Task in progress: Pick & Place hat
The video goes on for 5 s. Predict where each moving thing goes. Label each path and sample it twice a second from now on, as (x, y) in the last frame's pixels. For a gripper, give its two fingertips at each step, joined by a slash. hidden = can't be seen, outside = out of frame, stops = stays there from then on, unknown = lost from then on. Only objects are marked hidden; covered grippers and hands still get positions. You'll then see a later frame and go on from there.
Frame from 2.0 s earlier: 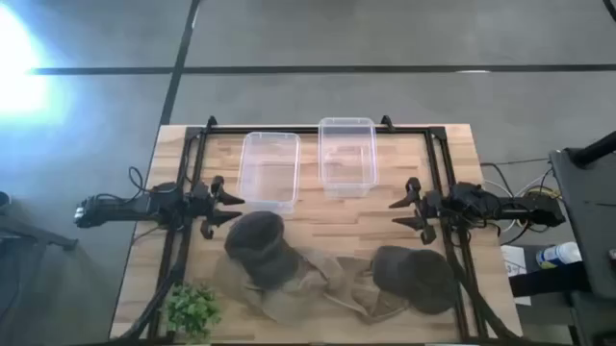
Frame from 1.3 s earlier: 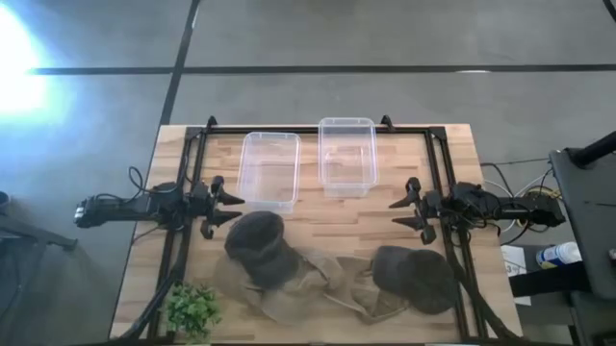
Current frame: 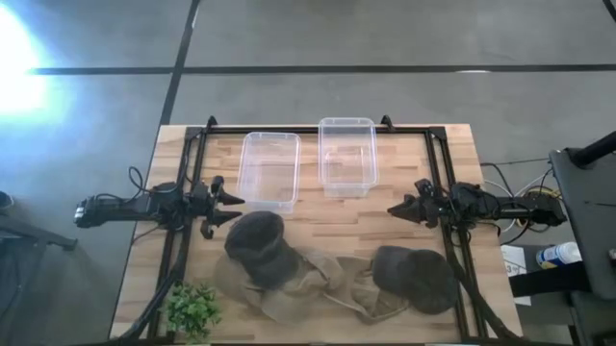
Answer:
black cap: (262, 249) (262, 249) (262, 249) (262, 249) (262, 249) (264, 250) (263, 253) (263, 256) (264, 258) (268, 235) (274, 185)
tan cap: (250, 280) (250, 280) (250, 280) (250, 280) (250, 280) (250, 281) (251, 287) (251, 292) stops
robot's left gripper: (244, 204)/(243, 214) (244, 204)/(243, 214) (244, 204)/(242, 211) (243, 205)/(239, 204) (230, 230)/(230, 231) (234, 247)/(235, 249) (237, 265)/(237, 266) (246, 278)/(246, 278) (253, 285)/(253, 285) (231, 278)/(231, 279) (237, 273)/(237, 273)
robot's right gripper: (391, 214)/(387, 212) (379, 206)/(378, 207) (335, 233)/(339, 234) (308, 255)/(313, 256) (297, 262)/(302, 262) (288, 286)/(292, 284) (271, 308)/(277, 307) (274, 279)/(281, 280) (270, 276)/(270, 276) (283, 239)/(283, 239) (286, 176)/(286, 176)

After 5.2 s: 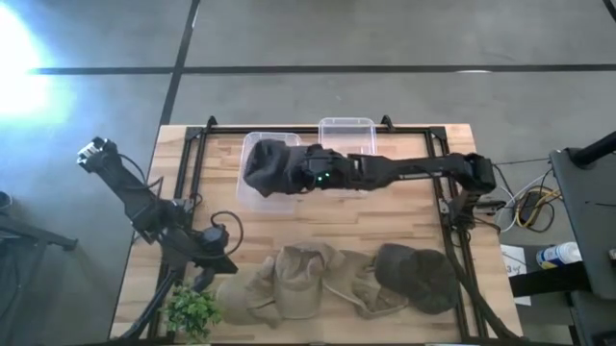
black cap: (418, 278) (418, 278) (418, 278) (418, 278) (410, 277) (379, 274) (366, 266) (366, 270) (368, 276) stops
tan cap: (366, 284) (366, 284) (366, 284) (365, 283) (357, 280) (328, 270) (320, 262) stops
tan cap: (303, 280) (303, 280) (303, 280) (303, 280) (299, 278) (279, 269) (268, 259) stops
tan cap: (251, 294) (251, 294) (251, 294) (251, 294) (249, 295) (239, 301) stops
small green plant: (192, 310) (192, 310) (192, 310) (192, 310) (190, 311) (181, 316) stops
robot's left gripper: (236, 270)/(236, 271) (237, 270)/(237, 271) (238, 269)/(238, 270) (257, 260)/(257, 261) (272, 268)/(272, 269) (274, 267)/(274, 267) (303, 256)/(303, 257) (325, 255)/(326, 256) (330, 253)/(333, 256) stops
robot's right gripper: (284, 176)/(284, 176) (271, 179)/(276, 178) (314, 211)/(324, 206) (375, 277)/(388, 275) (405, 276)/(418, 275) (354, 270)/(363, 270) (350, 267)/(359, 267) (349, 273)/(358, 271) (349, 279)/(359, 277) stops

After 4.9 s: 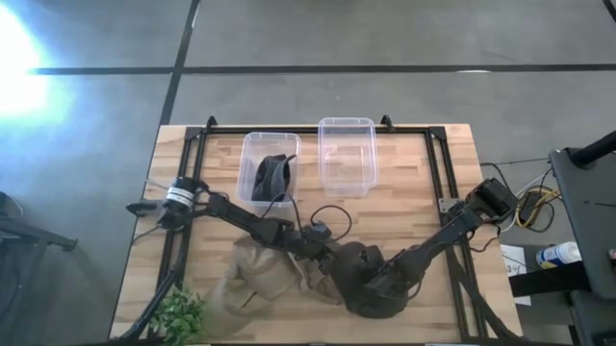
black cap: (370, 280) (370, 281) (372, 284) (367, 278) (358, 271) (316, 191) (288, 179) (300, 224) (299, 252) (314, 246) (321, 247)
robot's left gripper: (334, 254)/(336, 256) (332, 252)/(334, 254) (338, 261)/(339, 263) (342, 262)/(343, 265) (335, 257)/(335, 257) (297, 201)/(297, 201) (253, 164)/(253, 164) (261, 258)/(261, 258) (266, 267)/(265, 267) (283, 251)/(283, 251) (291, 252)/(291, 252)
robot's right gripper: (352, 280)/(361, 277) (352, 283)/(362, 280) (353, 284)/(362, 280) (349, 279)/(358, 276) (340, 294)/(349, 288) (351, 279)/(360, 271) (349, 270)/(359, 262) (347, 266)/(354, 255) (314, 263)/(317, 252) (314, 275)/(315, 263) (318, 282)/(318, 270)

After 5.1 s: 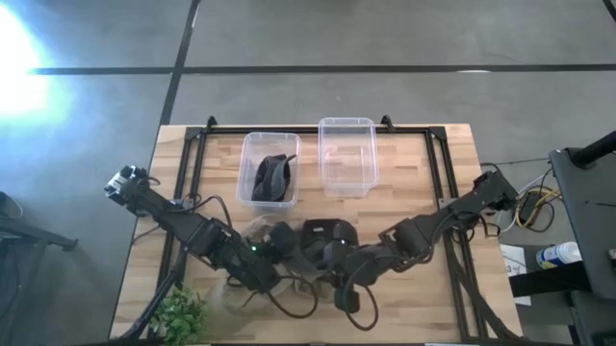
black cap: (272, 179) (272, 179) (272, 179) (272, 179) (271, 180) (266, 185) stops
black cap: (321, 248) (323, 259) (306, 235) (281, 184) (270, 159) (267, 171) (265, 176) stops
robot's left gripper: (292, 253)/(292, 253) (290, 234)/(289, 244) (254, 211)/(262, 222) (233, 230)/(238, 243) (226, 234)/(231, 247) (224, 236)/(229, 249) (223, 238)/(228, 251) (230, 260)/(232, 273) (234, 268)/(235, 281) (234, 265)/(236, 277) (236, 264)/(237, 276)
robot's right gripper: (317, 280)/(318, 270) (316, 270)/(316, 270) (302, 243)/(302, 243) (290, 159)/(290, 159) (275, 150)/(275, 150) (266, 176)/(266, 176) (263, 174)/(270, 172) (319, 224)/(327, 217) (293, 273)/(299, 265) (286, 271)/(290, 265) (291, 260)/(294, 255)

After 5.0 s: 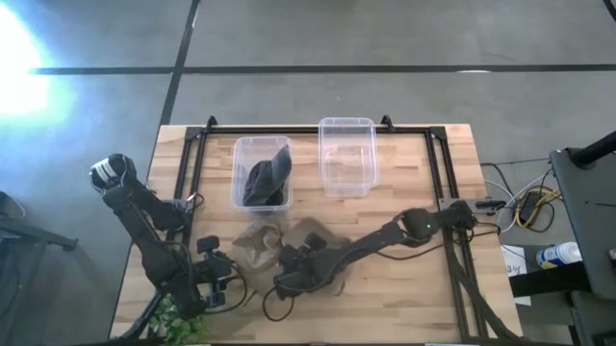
tan cap: (317, 256) (316, 256) (336, 210) (367, 152) (361, 145) (346, 146) (341, 151) (344, 158) (346, 165) stops
robot's left gripper: (236, 264)/(237, 276) (236, 263)/(238, 275) (237, 264)/(239, 276) (237, 265)/(239, 277) (238, 265)/(240, 277) (238, 265)/(240, 277) (238, 265)/(240, 277) (238, 265)/(240, 277) (240, 263)/(241, 276) (249, 256)/(249, 267) (250, 267)/(250, 278)
robot's right gripper: (291, 260)/(294, 255) (294, 258)/(294, 258) (332, 210)/(332, 210) (379, 136)/(379, 136) (341, 106)/(341, 106) (343, 120)/(343, 120) (349, 142)/(349, 142) (352, 152)/(357, 153) (337, 209)/(340, 207) (298, 299)/(301, 299) (276, 286)/(280, 286)

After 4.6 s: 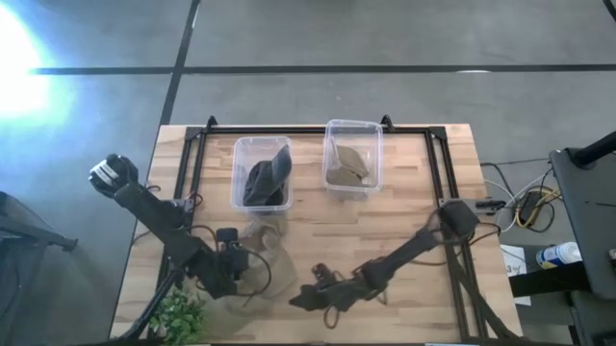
tan cap: (268, 257) (266, 256) (272, 246) (312, 197) (349, 155) (353, 149) (355, 154) (356, 164) stops
tan cap: (240, 302) (244, 309) (249, 315) stops
robot's left gripper: (247, 256)/(248, 267) (251, 269)/(252, 280) (262, 271)/(262, 283) (267, 252)/(268, 267) (245, 270)/(245, 283) (236, 292)/(236, 304) (241, 292)/(242, 304) (241, 292)/(241, 304) (242, 292)/(242, 304) (242, 293)/(242, 305) (238, 311)/(233, 324)
robot's right gripper: (289, 302)/(293, 302) (278, 283)/(282, 284) (288, 267)/(288, 267) (338, 214)/(338, 214) (369, 182)/(369, 182) (371, 181)/(371, 181) (375, 174)/(375, 174) (369, 185)/(369, 185) (361, 186)/(362, 185) (355, 184)/(361, 176) (328, 247)/(332, 237)

